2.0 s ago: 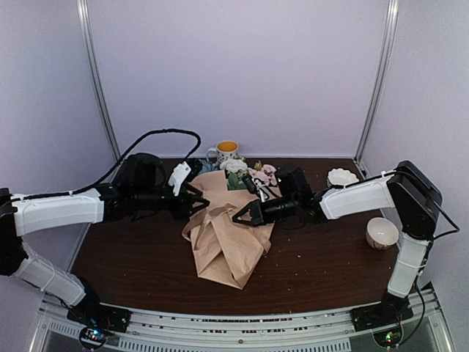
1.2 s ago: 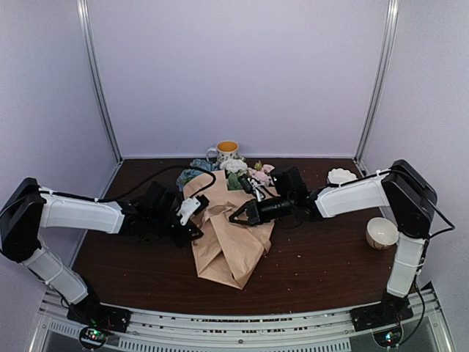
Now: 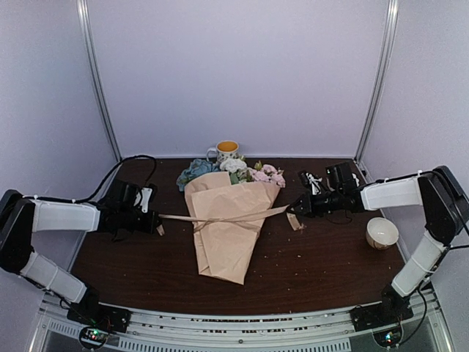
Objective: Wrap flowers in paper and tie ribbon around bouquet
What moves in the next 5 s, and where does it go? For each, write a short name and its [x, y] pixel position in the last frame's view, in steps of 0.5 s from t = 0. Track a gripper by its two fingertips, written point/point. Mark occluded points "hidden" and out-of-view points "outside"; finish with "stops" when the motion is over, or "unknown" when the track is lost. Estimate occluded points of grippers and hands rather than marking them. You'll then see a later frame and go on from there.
paper-wrapped flower bouquet: [229, 213] [229, 213] [229, 213] [229, 213] [229, 213] [231, 212] [236, 193] [236, 199] stops
tan satin ribbon: [228, 221] [229, 215] [228, 215] [226, 214] [224, 211] [230, 203] [245, 209] [245, 216] [245, 219] [253, 214] [261, 211]
robot's left gripper: [161, 221]/[161, 221] [163, 213]/[163, 213] [174, 200]/[174, 200] [200, 180]/[200, 180] [203, 175]/[203, 175] [186, 175]/[186, 175] [132, 221]/[132, 221] [131, 223]/[131, 223] [139, 209]/[139, 209] [162, 176]/[162, 176] [188, 199]/[188, 199]
robot's right gripper: [287, 210]/[287, 210] [284, 187]/[284, 187] [268, 175]/[268, 175] [246, 160]/[246, 159] [239, 156]/[239, 156] [269, 160]/[270, 160] [361, 206]/[361, 206] [361, 210]/[361, 210] [348, 190]/[348, 190] [307, 176]/[307, 176] [330, 195]/[330, 195]

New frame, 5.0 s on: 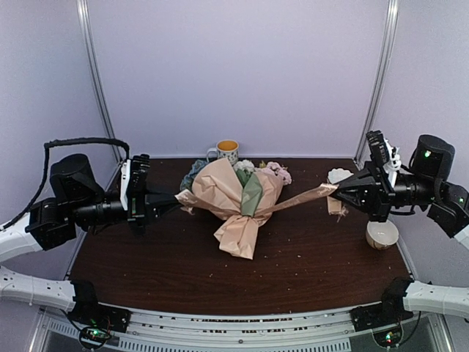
paper-wrapped flower bouquet: [236, 199] [239, 210] [241, 217] stops
tan satin ribbon: [261, 209] [259, 225] [255, 238] [254, 235] [253, 232] [257, 237] [264, 245] [266, 248] [268, 250] stops
robot's left gripper: [188, 198]/[188, 198] [198, 190]/[199, 190] [216, 177]/[216, 177] [227, 154]/[227, 154] [222, 148]/[222, 148] [201, 140]/[201, 140] [198, 236]/[201, 241] [207, 222]/[218, 253] [231, 217]/[237, 237] [240, 227]/[240, 228] [240, 227]/[240, 227]
robot's right gripper: [329, 191]/[329, 191] [321, 207]/[324, 200] [283, 216]/[299, 197] [225, 216]/[231, 206] [220, 220]/[223, 214] [222, 222]/[222, 222] [225, 231]/[225, 231] [225, 229]/[225, 229] [225, 224]/[226, 224] [228, 221]/[228, 220] [279, 200]/[292, 196]

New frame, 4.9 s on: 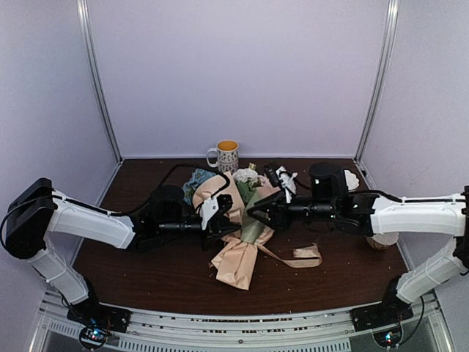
tan satin ribbon: [268, 251] [268, 251] [268, 251] [267, 252] [263, 249] [251, 242] [239, 235] [230, 236] [223, 240] [217, 242] [216, 243]
robot's left gripper: [240, 227]/[240, 227] [240, 229]/[240, 229] [240, 230]/[240, 230] [240, 230]/[240, 230] [240, 230]/[240, 230] [234, 240]/[234, 240] [234, 239]/[234, 239] [233, 235]/[233, 235] [233, 234]/[233, 234] [207, 207]/[218, 226] [146, 219]/[165, 219]
robot's right gripper: [248, 211]/[254, 206] [305, 243]/[324, 237] [294, 262]/[310, 254] [289, 261]/[296, 257] [287, 235]/[287, 235] [191, 173]/[192, 173] [190, 190]/[214, 180] [234, 228]/[239, 210] [227, 225]/[227, 225] [228, 221]/[228, 220] [228, 222]/[228, 221]

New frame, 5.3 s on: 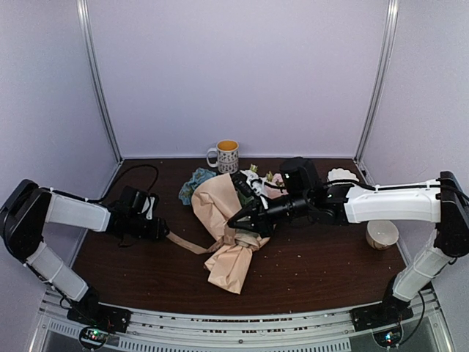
tan satin ribbon: [216, 243] [217, 243] [232, 233] [244, 235] [252, 244] [254, 255] [252, 258] stops
robot's left gripper: [156, 231]/[169, 231] [168, 227]/[168, 227] [219, 207]/[219, 207] [289, 236]/[289, 236] [293, 256]/[293, 256] [318, 262]/[310, 285] [226, 207]/[229, 225] [222, 226]/[227, 244] [233, 223]/[235, 240] [234, 230]/[235, 242] [231, 240]/[231, 240]
robot's right gripper: [229, 223]/[229, 223] [228, 222]/[228, 222] [230, 211]/[230, 211] [230, 199]/[230, 199] [233, 199]/[233, 199] [235, 197]/[235, 196] [234, 197]/[234, 197] [232, 202]/[232, 202] [230, 202]/[230, 202] [230, 202]/[230, 202] [230, 207]/[235, 200]

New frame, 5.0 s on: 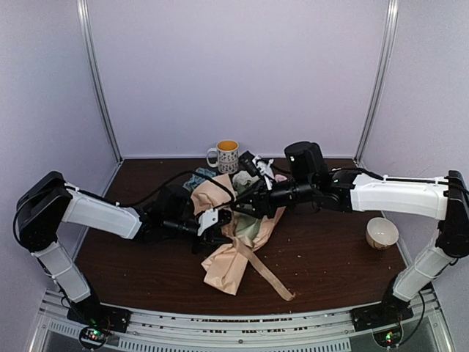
robot's left gripper: [231, 240]/[231, 240] [229, 236]/[229, 236] [229, 236]/[229, 236] [229, 234]/[229, 245] [231, 226]/[233, 240] [232, 234]/[232, 234] [232, 234]/[232, 234] [232, 234]/[232, 234] [232, 234]/[232, 234] [231, 232]/[232, 236] [223, 226]/[225, 241]
robot's right gripper: [231, 207]/[236, 200] [243, 226]/[247, 221] [238, 236]/[240, 235] [236, 235]/[236, 235] [233, 238]/[233, 238] [232, 242]/[234, 239] [245, 221]/[248, 219] [236, 240]/[239, 237] [235, 239]/[235, 238] [235, 238]/[235, 238] [240, 233]/[240, 233]

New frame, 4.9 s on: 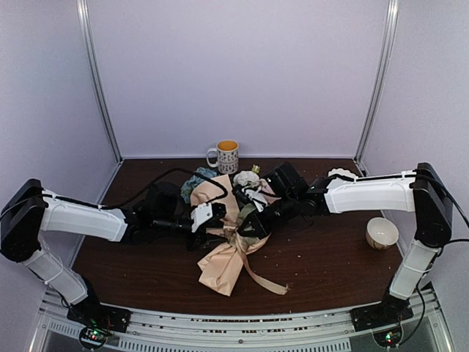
tan satin ribbon: [247, 262] [247, 262] [246, 262] [246, 262] [246, 262] [246, 262] [245, 262] [244, 260] [244, 258] [240, 254] [234, 249]
robot's left gripper: [224, 226]/[226, 240] [214, 217]/[218, 232] [218, 221]/[221, 234] [225, 222]/[227, 235] [231, 225]/[231, 231] [223, 233]/[223, 233] [223, 232]/[223, 232] [221, 230]/[221, 230] [211, 231]/[211, 231] [204, 239]/[204, 239] [195, 249]/[195, 250]
robot's right gripper: [239, 233]/[239, 232] [242, 236]/[242, 236] [240, 237]/[240, 237] [239, 238]/[239, 238] [238, 239]/[239, 239] [235, 239]/[236, 238] [230, 245]/[233, 243] [230, 247]/[230, 247] [237, 235]/[237, 235] [247, 234]/[247, 234] [263, 251]/[263, 250]

